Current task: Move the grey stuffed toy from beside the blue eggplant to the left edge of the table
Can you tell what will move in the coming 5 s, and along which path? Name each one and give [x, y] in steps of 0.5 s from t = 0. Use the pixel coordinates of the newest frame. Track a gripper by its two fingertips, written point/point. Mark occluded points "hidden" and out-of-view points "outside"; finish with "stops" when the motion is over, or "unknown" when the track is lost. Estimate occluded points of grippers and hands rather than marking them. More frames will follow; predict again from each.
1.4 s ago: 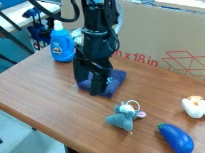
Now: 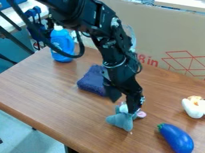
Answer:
grey stuffed toy: [125, 117] [126, 117] [128, 118] [120, 110] [96, 101] [45, 89] [11, 80] [7, 80] [7, 80] [11, 80] [13, 81]
black robot gripper: [115, 101]/[133, 112] [115, 112]/[133, 123] [119, 117]/[136, 127] [112, 110]/[127, 119] [88, 101]/[101, 109] [37, 90]/[49, 97] [3, 81]/[14, 88] [1, 81]/[11, 87] [0, 79]/[11, 85] [1, 76]/[15, 83] [0, 64]/[11, 71]

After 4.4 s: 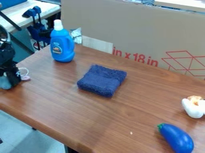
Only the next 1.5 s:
black robot gripper: [1, 79]/[15, 85] [0, 66]/[12, 73] [22, 66]/[32, 74] [62, 80]/[72, 90]

